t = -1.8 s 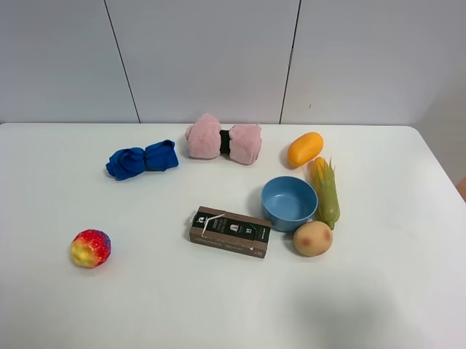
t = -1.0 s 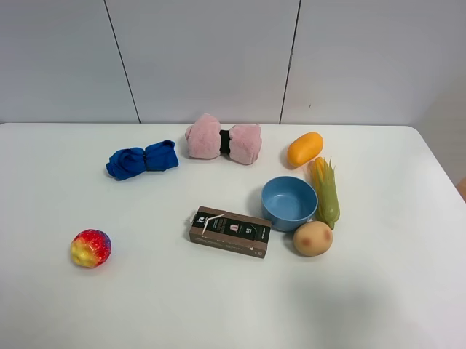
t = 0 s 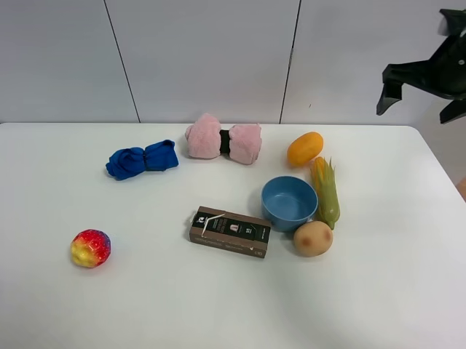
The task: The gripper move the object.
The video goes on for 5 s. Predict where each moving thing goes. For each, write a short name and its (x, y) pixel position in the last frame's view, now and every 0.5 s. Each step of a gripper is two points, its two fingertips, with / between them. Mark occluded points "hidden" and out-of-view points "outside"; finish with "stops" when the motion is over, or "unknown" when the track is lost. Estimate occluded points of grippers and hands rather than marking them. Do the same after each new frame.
corn cob with green husk: (325, 193) (325, 193) (325, 193) (325, 193) (328, 194) (346, 158) (250, 114) (199, 142) (197, 161) (197, 169) (188, 177)
black robot gripper: (379, 114)/(441, 122) (341, 149)/(396, 154) (312, 177)/(360, 180) (309, 182)/(354, 187) (316, 189)/(343, 191) (326, 152)/(357, 147) (236, 131)/(256, 119) (194, 174)/(207, 156) (199, 195)/(206, 173) (203, 203)/(206, 179) (182, 197)/(188, 179)

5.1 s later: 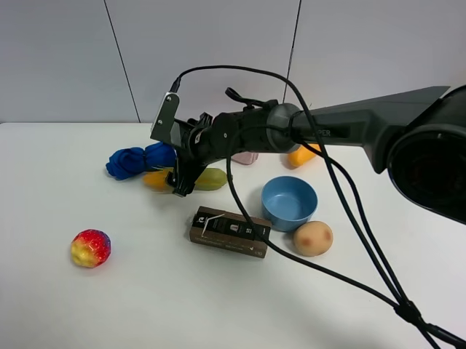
black robot gripper: (179, 196)/(185, 180) (155, 136)/(174, 140) (253, 92)/(272, 90) outside outside outside outside outside outside outside outside

